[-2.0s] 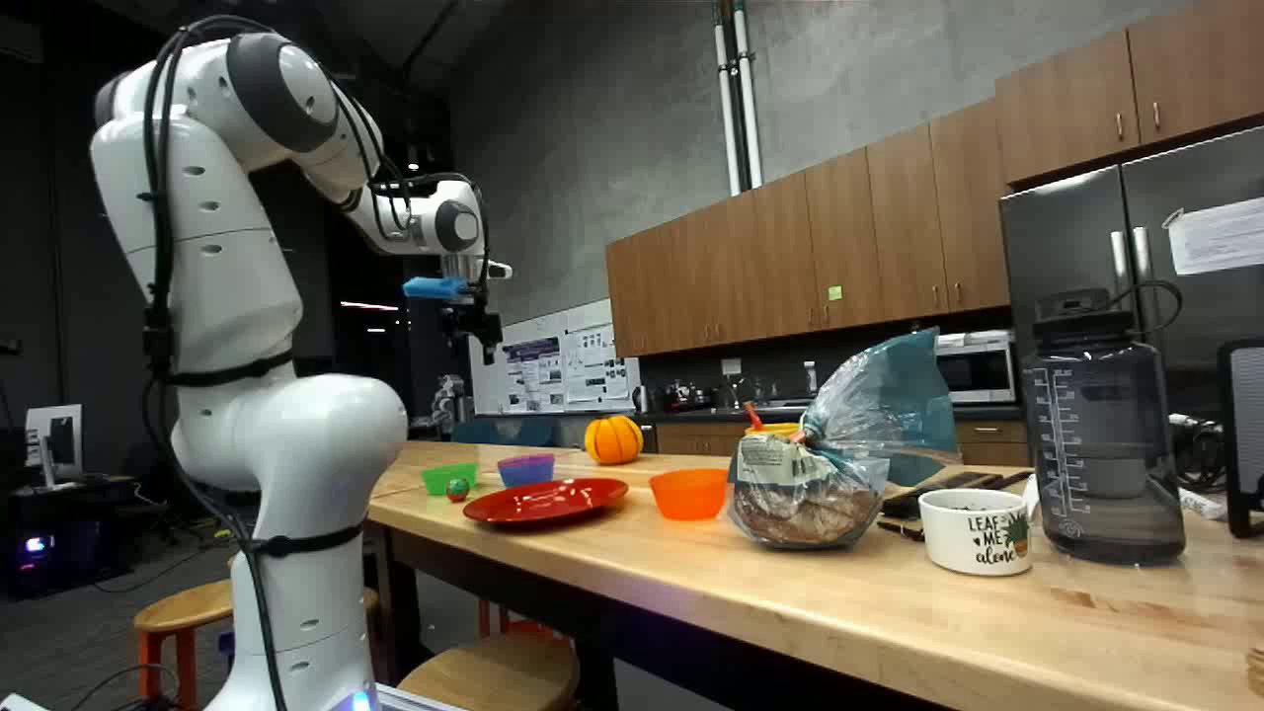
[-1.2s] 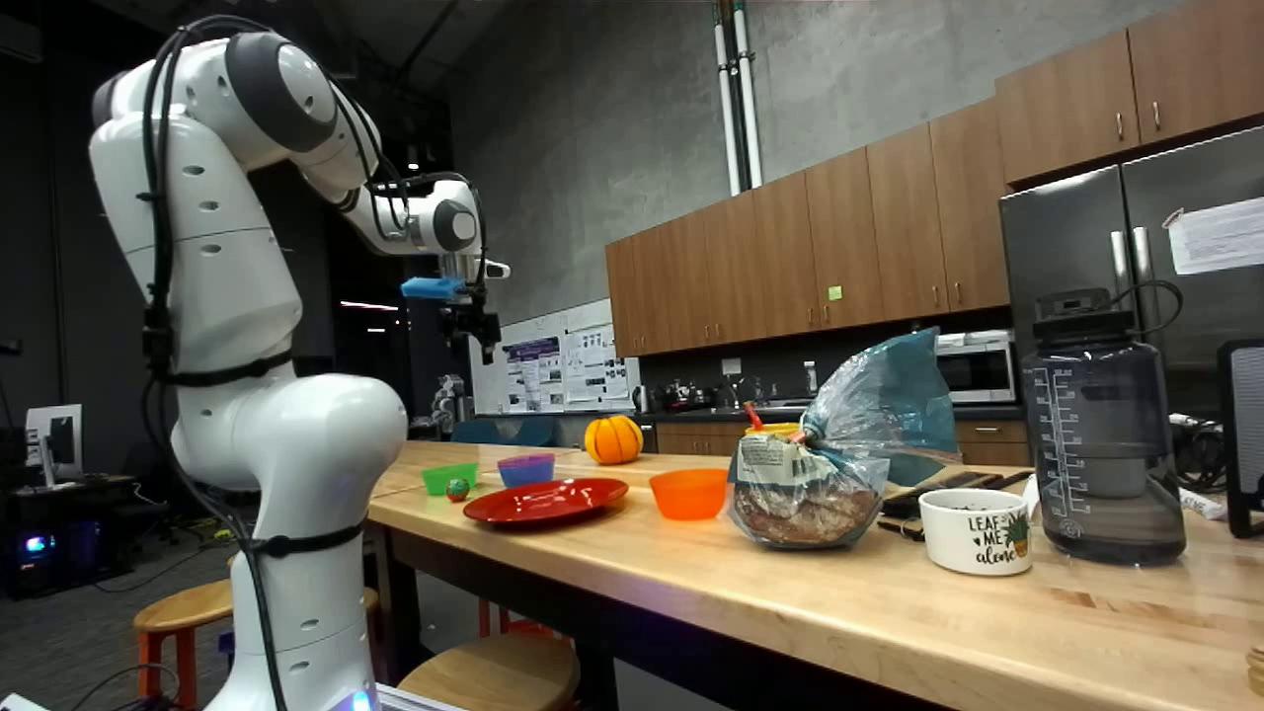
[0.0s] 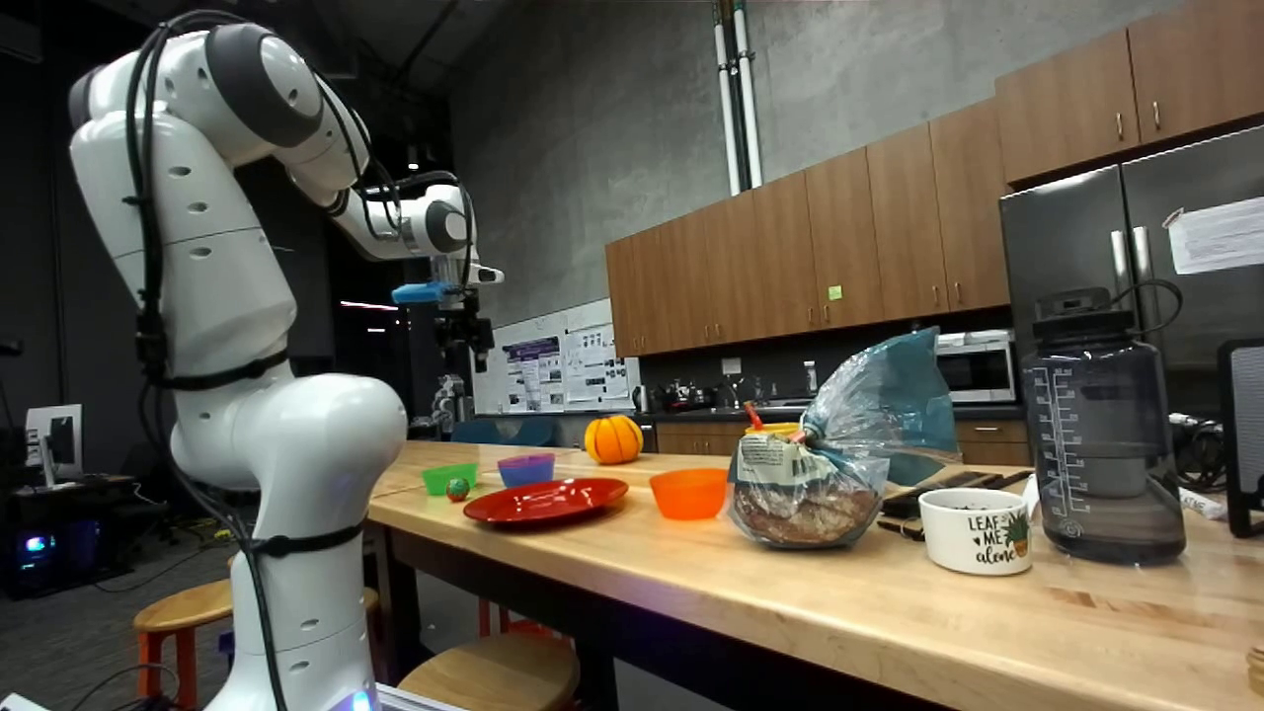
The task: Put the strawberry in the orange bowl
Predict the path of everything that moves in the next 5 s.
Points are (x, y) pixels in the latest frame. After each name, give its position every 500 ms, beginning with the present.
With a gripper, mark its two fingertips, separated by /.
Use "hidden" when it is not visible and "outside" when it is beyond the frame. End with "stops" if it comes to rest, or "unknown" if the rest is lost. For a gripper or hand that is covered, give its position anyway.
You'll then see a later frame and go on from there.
red toy strawberry: (456, 490) (456, 490) (456, 490) (456, 490) (456, 490) (456, 490) (456, 490) (456, 490) (455, 489) (455, 486) (462, 462)
gripper: (482, 374)/(454, 371) (479, 385)/(452, 383) (470, 398)/(441, 397) (461, 413)/(431, 412) (459, 428)/(430, 426) (460, 444)/(430, 441) (467, 459)/(436, 456) (472, 477)/(441, 475) (467, 493)/(447, 492) (464, 492)/(448, 491) (469, 471)/(453, 470)

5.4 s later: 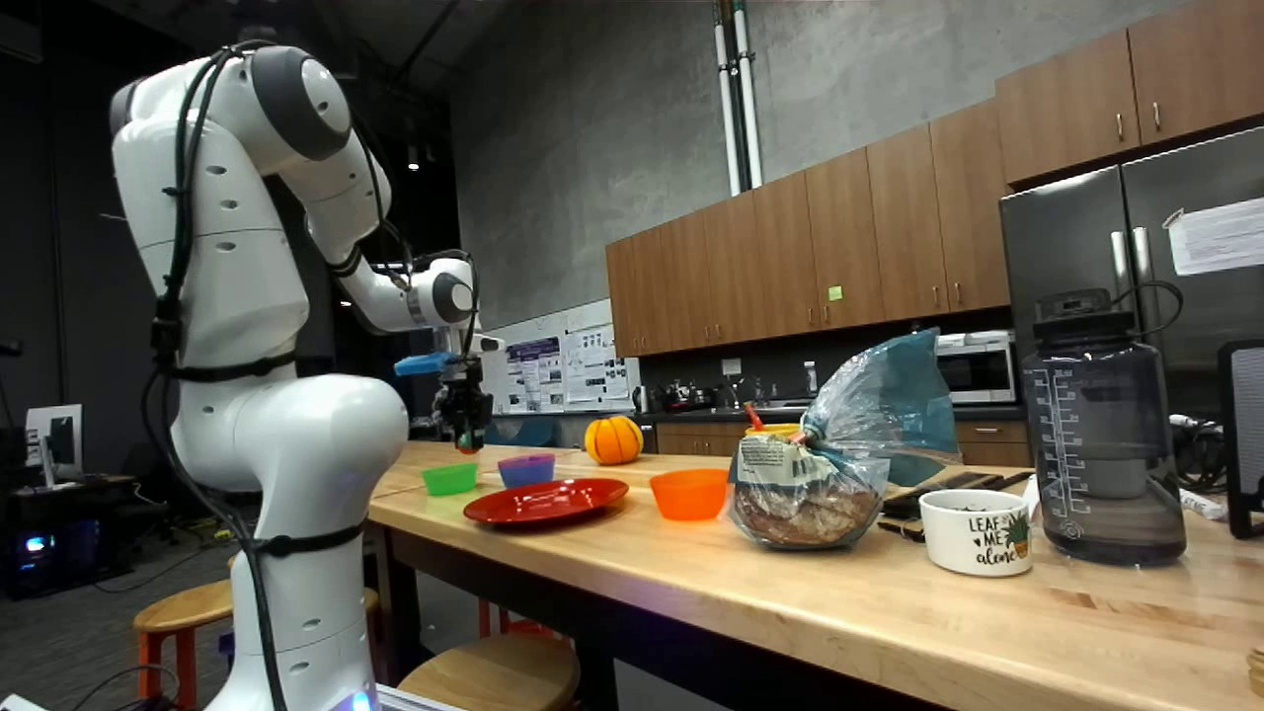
red toy strawberry: (468, 442) (484, 428) (499, 414) (506, 409) (515, 413) (542, 419) (574, 453) (612, 461) (621, 460) stops
gripper: (479, 449)/(464, 448) (500, 425)/(487, 424) (517, 413)/(503, 412) (517, 413)/(503, 412) (521, 418)/(508, 417) (551, 424)/(538, 423) (576, 418)/(559, 417) (597, 408)/(577, 405) stops

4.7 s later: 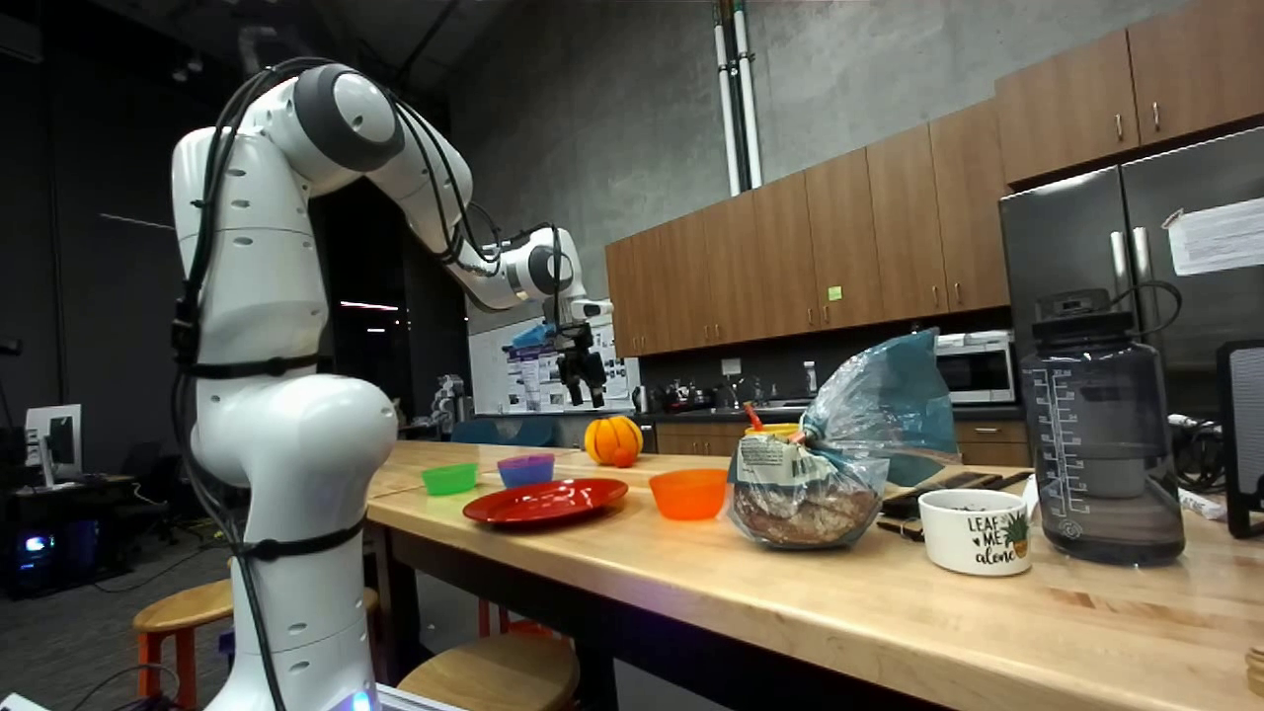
red toy strawberry: (624, 458) (624, 458) (624, 458) (624, 458) (624, 458) (624, 458) (625, 458) (629, 458) (647, 450) (655, 430) (661, 420)
gripper: (599, 407)/(580, 405) (602, 416)/(581, 414) (619, 433)/(591, 431) (638, 432)/(605, 434) (638, 433)/(605, 434) (648, 443)/(614, 446) (650, 447)/(616, 451) (641, 455)/(621, 457) (658, 447)/(638, 449) (667, 428)/(648, 428) (672, 417)/(654, 417)

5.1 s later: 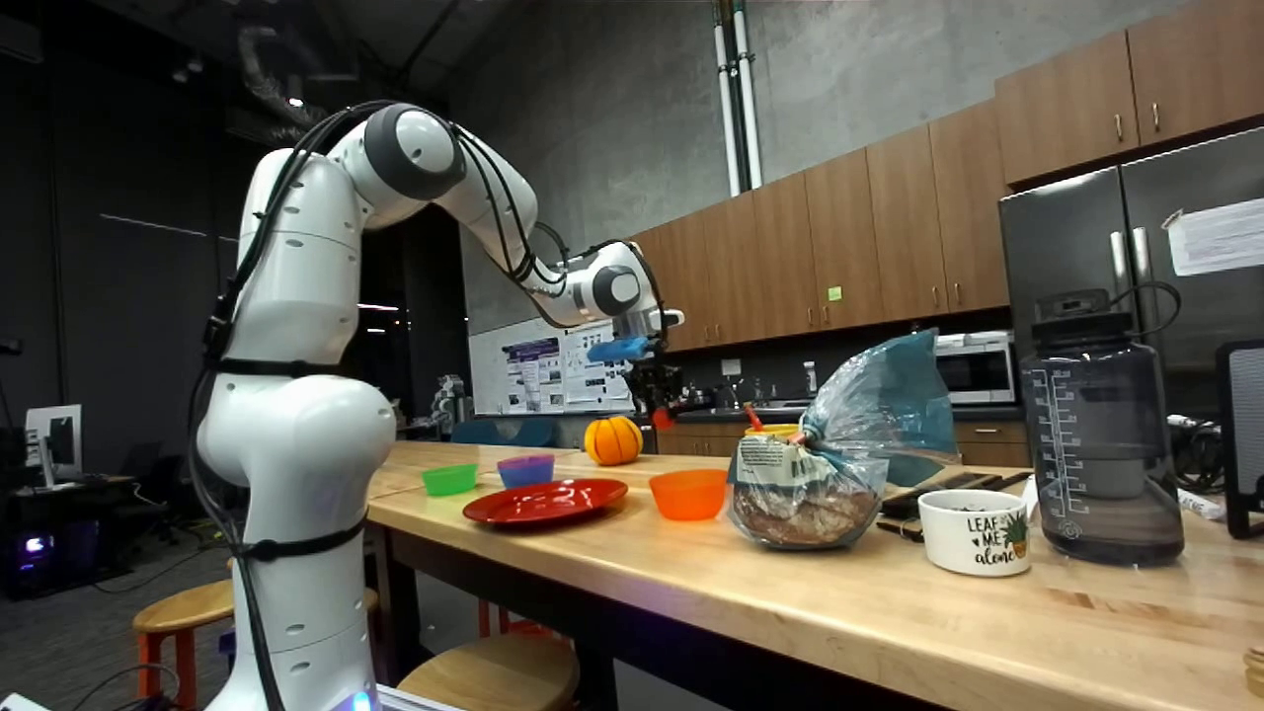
red toy strawberry: (662, 419) (664, 419) (666, 419) (668, 419) (679, 421) (696, 422) (692, 425) (687, 428) (681, 431) (675, 433) (679, 447)
gripper: (673, 417)/(655, 417) (678, 418)/(662, 417) (678, 418)/(661, 417) (678, 418)/(661, 417) (691, 419)/(675, 418) (709, 423)/(692, 422) (712, 426)/(696, 425) (702, 427)/(687, 426) (691, 431)/(677, 431) stops

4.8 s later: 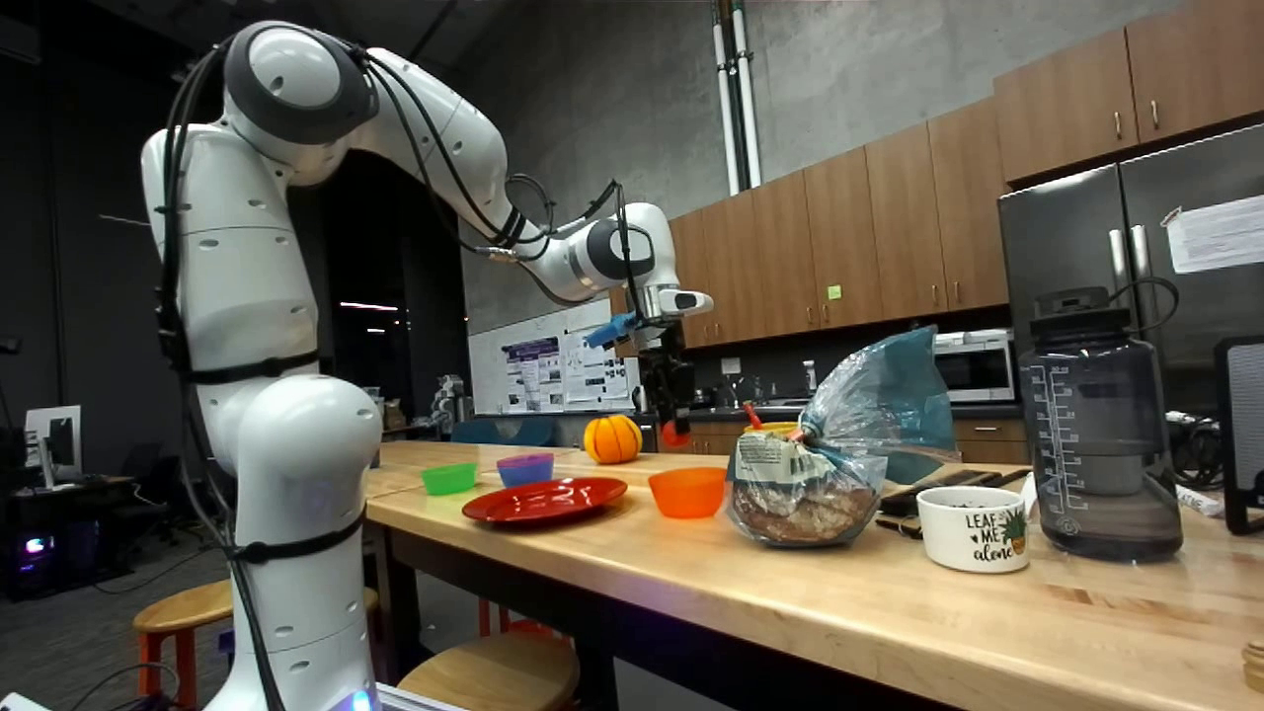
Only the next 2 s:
red toy strawberry: (675, 433) (685, 470) (685, 494) stops
gripper: (684, 435)/(670, 435) (686, 430)/(665, 430) (688, 428)/(662, 425) (704, 433)/(675, 430) (731, 427)/(699, 426)

